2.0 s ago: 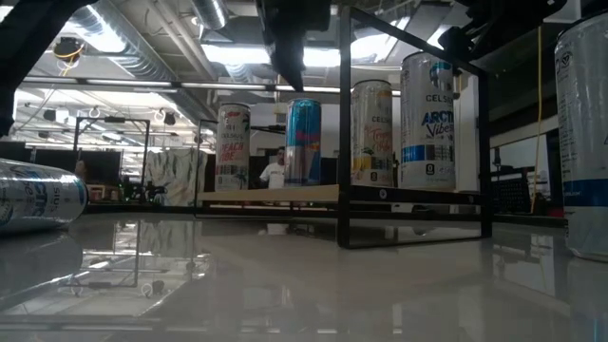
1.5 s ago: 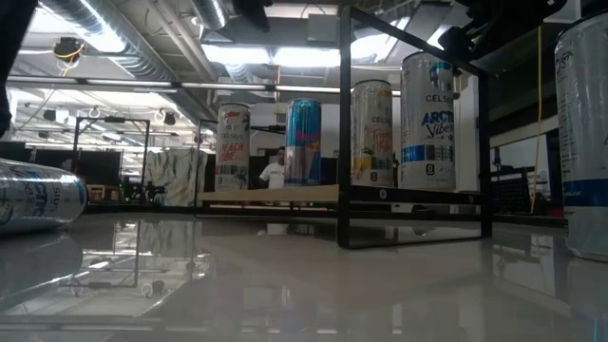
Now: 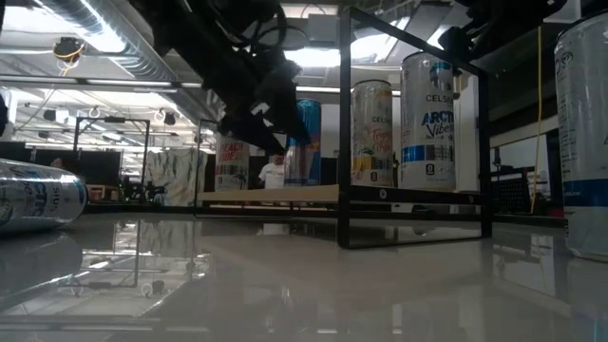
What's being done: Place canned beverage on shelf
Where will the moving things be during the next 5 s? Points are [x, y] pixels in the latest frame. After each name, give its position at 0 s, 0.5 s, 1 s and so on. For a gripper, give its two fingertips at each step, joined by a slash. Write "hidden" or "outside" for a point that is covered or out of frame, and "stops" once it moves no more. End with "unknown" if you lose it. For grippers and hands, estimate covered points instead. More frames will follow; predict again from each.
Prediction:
blue Red Bull can: [303, 143] [305, 143] [306, 143] [308, 143] [313, 142] [320, 138] [318, 142] [321, 146] stops
robot's left gripper: [284, 154]/[308, 145] [290, 148]/[316, 138] [297, 141]/[321, 131] [303, 141]/[319, 133] [311, 136]/[324, 130] [318, 131]/[327, 124] [316, 135]/[325, 129] [319, 145]/[329, 140] [318, 147]/[330, 140] [317, 148]/[331, 139] [313, 144]/[329, 132]

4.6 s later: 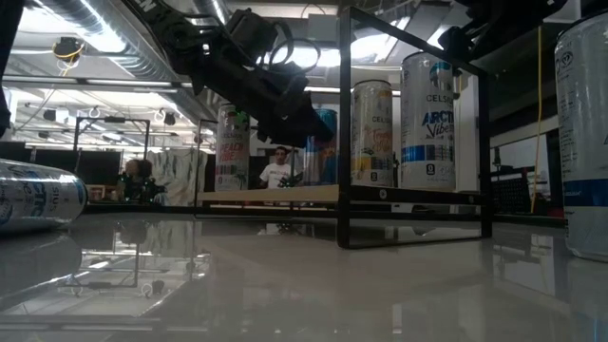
robot's left gripper: [317, 148]/[332, 138] [309, 142]/[325, 128] [291, 110]/[299, 86] [294, 78]/[299, 44] [273, 11]/outside outside outside outside outside outside outside

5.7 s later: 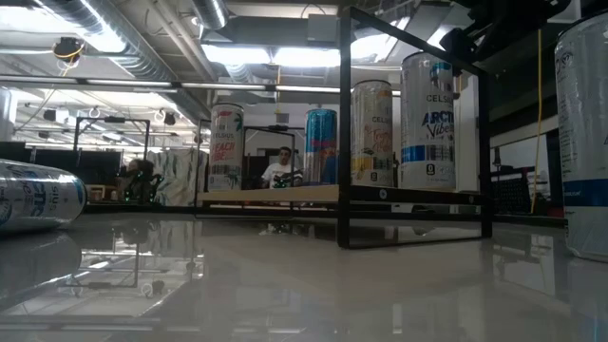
white Celsius Peach Vibe can: hidden [10, 93] [70, 124] [175, 130] [207, 99] [234, 92] [238, 111] [238, 124] [238, 135] stops
robot's left gripper: outside outside [63, 80]/[119, 42] [157, 110]/[185, 75] [193, 81]/[206, 57] [227, 75]/[239, 58] [235, 111]/[245, 96] [235, 120]/[244, 104] [232, 120]/[241, 105] [231, 123]/[241, 109] [232, 124]/[243, 111]

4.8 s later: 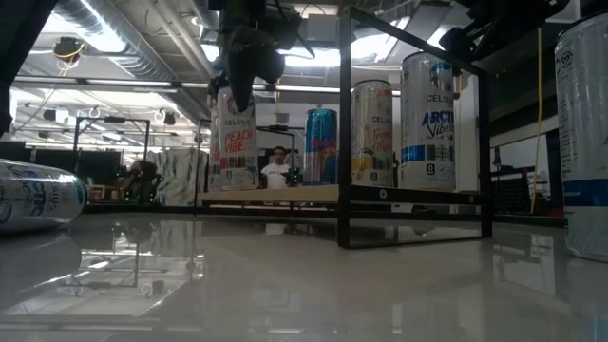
robot's left gripper: [231, 124]/[241, 110] [239, 125]/[249, 112] [234, 124]/[245, 110] [232, 124]/[243, 111] [232, 124]/[243, 111] [231, 125]/[243, 112] [230, 126]/[245, 110] [232, 124]/[246, 108] [261, 82]/[276, 59] [255, 35]/[268, 0] [248, 4]/outside

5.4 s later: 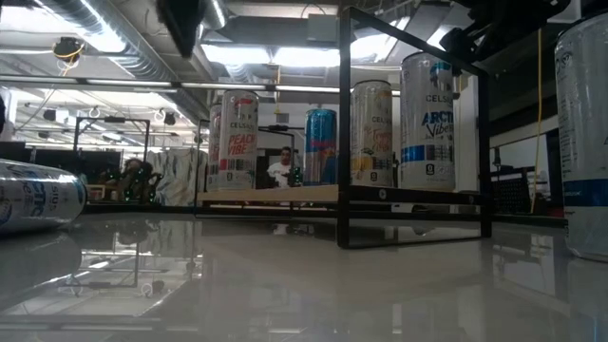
white Celsius Peach Vibe can: [238, 140] [238, 140] [238, 140] [238, 140] [242, 143] [247, 143] [247, 143] [251, 145] [255, 146] stops
robot's left gripper: [188, 60]/[190, 50] [205, 127]/[208, 123] [231, 143]/[232, 143] [227, 149]/[227, 149] [232, 149]/[232, 149] [237, 148]/[237, 148] [240, 144]/[240, 144] [252, 148]/[252, 148] [256, 151]/[256, 151] [260, 145]/[260, 145] [257, 144]/[257, 144]

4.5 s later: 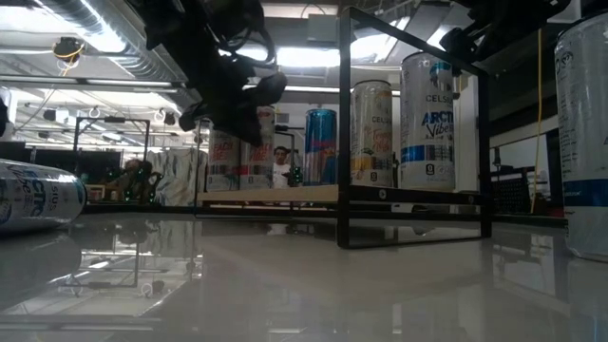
robot's left gripper: [260, 145]/[260, 145] [257, 144]/[257, 144] [264, 139]/[264, 139] [266, 148]/[266, 148] [262, 145]/[262, 145] [260, 147]/[260, 147] [265, 124]/[265, 124] [211, 122]/[211, 122] [194, 136]/[194, 136] [201, 146]/[201, 146] [215, 143]/[215, 143]

